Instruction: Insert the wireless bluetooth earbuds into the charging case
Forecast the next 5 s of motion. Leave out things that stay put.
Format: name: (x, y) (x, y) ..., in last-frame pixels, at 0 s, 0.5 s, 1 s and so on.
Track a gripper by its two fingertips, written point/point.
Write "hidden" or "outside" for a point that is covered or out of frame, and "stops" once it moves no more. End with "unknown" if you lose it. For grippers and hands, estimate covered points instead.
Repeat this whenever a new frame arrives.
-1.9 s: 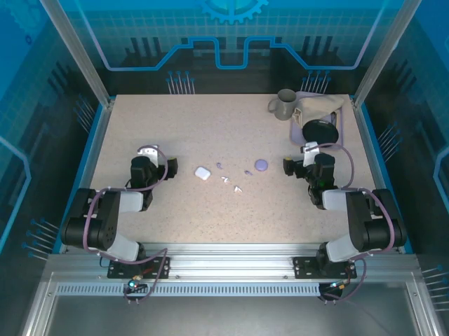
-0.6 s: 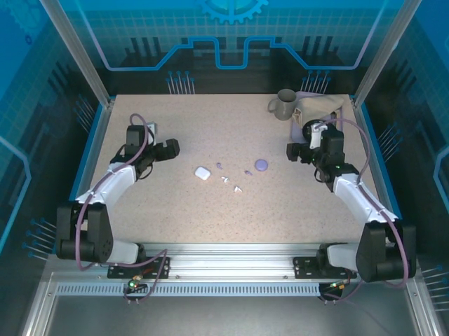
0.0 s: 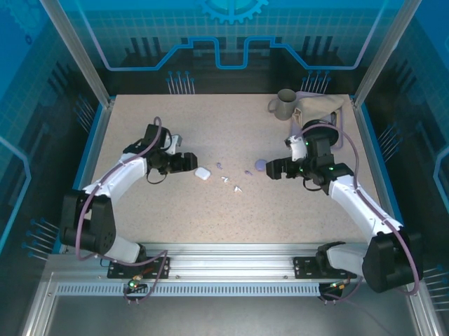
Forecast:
white charging case: (203, 173) (203, 173) (203, 173) hidden hidden hidden hidden hidden (201, 178) (198, 173) (195, 167)
robot's left gripper: (178, 168)/(195, 165) (185, 177)/(201, 171) (167, 178)/(180, 167) (165, 178)/(177, 167) (164, 179)/(177, 167) (164, 179)/(177, 167) (164, 178)/(177, 166) (172, 177)/(181, 166) (177, 177)/(185, 166) (180, 174)/(186, 161) (185, 169)/(191, 155)
robot's right gripper: (268, 167)/(288, 163) (245, 176)/(264, 166) (203, 179)/(214, 167) (200, 180)/(210, 169) (200, 180)/(210, 169) (201, 181)/(210, 171) (202, 180)/(209, 172) (203, 183)/(209, 175) (200, 181)/(206, 173) (199, 178)/(205, 171) (197, 172)/(203, 165)

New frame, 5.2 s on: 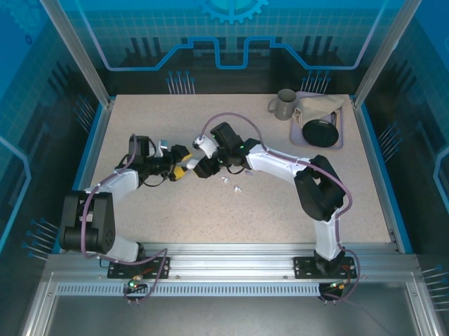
white charging case: (194, 165) (193, 164) (192, 159) (193, 148) (197, 137) (203, 138) (204, 139) (205, 140) (206, 142) (209, 143) (217, 143)
robot's left gripper: (187, 169)/(192, 155) (192, 165)/(195, 158) (192, 161)/(193, 158) (188, 144)/(190, 142) (192, 132)/(195, 132) (199, 133)/(202, 135) (202, 134)/(204, 136) (202, 135)/(204, 137) (203, 137)/(205, 139) (200, 137)/(208, 143) (204, 139)/(211, 144)
robot's right gripper: (196, 171)/(202, 164) (194, 171)/(200, 164) (194, 171)/(202, 162) (208, 158)/(216, 151) (208, 156)/(212, 152) (207, 151)/(209, 146) (207, 149)/(208, 145) (207, 148)/(208, 146) (207, 149)/(208, 146) (209, 149)/(209, 146) (223, 148)/(223, 146)

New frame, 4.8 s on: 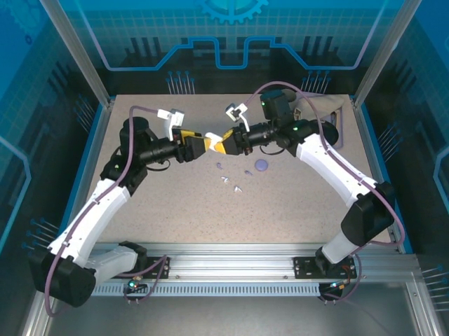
white charging case: (214, 142) (220, 146) (218, 148) (216, 149) (216, 149) (216, 151) (219, 153) (220, 156) (220, 159) stops
robot's left gripper: (201, 136)/(210, 141) (208, 146)/(212, 152) (213, 151)/(214, 156) (214, 153)/(215, 156) (216, 153)/(217, 157) (216, 153)/(217, 156) (217, 156)/(218, 159) (221, 157)/(221, 161) (222, 160)/(221, 165) stops
robot's right gripper: (217, 148)/(217, 145) (225, 151)/(225, 149) (221, 155)/(221, 152) (220, 156)/(220, 154) (219, 157)/(219, 154) (220, 157)/(220, 153) (230, 155)/(233, 143) (231, 160)/(231, 145) (226, 161)/(226, 146) (225, 161)/(226, 147) (224, 156)/(227, 142)

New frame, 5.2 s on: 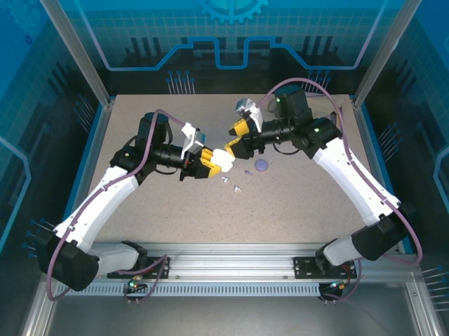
white charging case: (222, 160) (223, 157) (213, 146) (206, 141) (206, 142) stops
robot's left gripper: (221, 164)/(220, 169) (221, 161)/(221, 166) (212, 145)/(213, 149) (205, 145)/(207, 148) (205, 147)/(206, 151) stops
robot's right gripper: (226, 148)/(230, 134) (236, 135)/(247, 124) (249, 152)/(262, 145) (241, 176)/(250, 170) (234, 189)/(242, 183) (235, 192)/(243, 186) (235, 194)/(243, 187) (234, 195)/(242, 188) (232, 198)/(239, 192) (231, 196)/(240, 190) (230, 193)/(239, 187)

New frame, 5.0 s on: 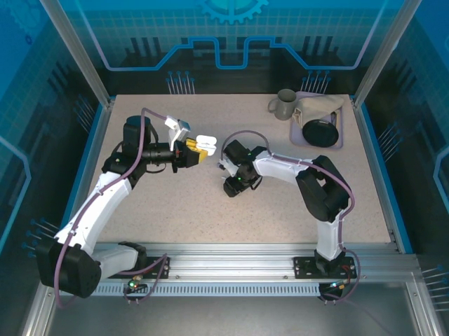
white charging case: (206, 145) (206, 145) (206, 145) (206, 145) (206, 145) (206, 145) (206, 145) (206, 145) (205, 144) (201, 149) (209, 166)
robot's left gripper: (205, 149)/(206, 153) (205, 149)/(206, 153) (205, 149)/(206, 153) (205, 149)/(206, 153) (205, 149)/(206, 153) (204, 150)/(206, 153) (204, 150)/(206, 153) (204, 150)/(206, 153) (204, 149)/(206, 153) (200, 149)/(202, 152) (209, 172)/(212, 174)
robot's right gripper: (230, 193)/(239, 187) (227, 192)/(235, 186) (229, 192)/(237, 186) (230, 194)/(238, 188) (230, 193)/(237, 188) (231, 192)/(237, 188) (231, 192)/(237, 188) (232, 191)/(237, 188) (235, 189)/(240, 186) (239, 185)/(244, 183) (242, 183)/(248, 181)

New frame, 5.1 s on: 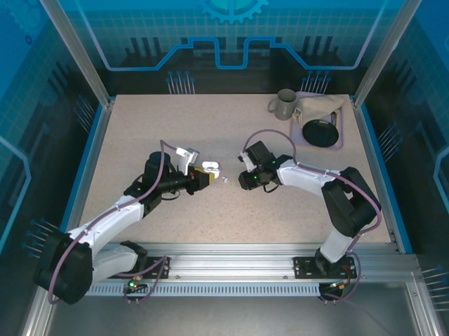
white charging case: (210, 170) (216, 175) (220, 176) (223, 176) (224, 175) (224, 173) (224, 171) stops
robot's left gripper: (210, 174)/(213, 176) (216, 179)/(218, 180) (221, 182)/(223, 183) (223, 181)/(225, 183) (225, 178)/(227, 180) (225, 177)/(227, 179) (226, 175)/(228, 177) stops
robot's right gripper: (243, 183)/(248, 181) (243, 175)/(249, 173) (240, 168)/(245, 166) (232, 168)/(237, 166) (229, 168)/(234, 165) stops

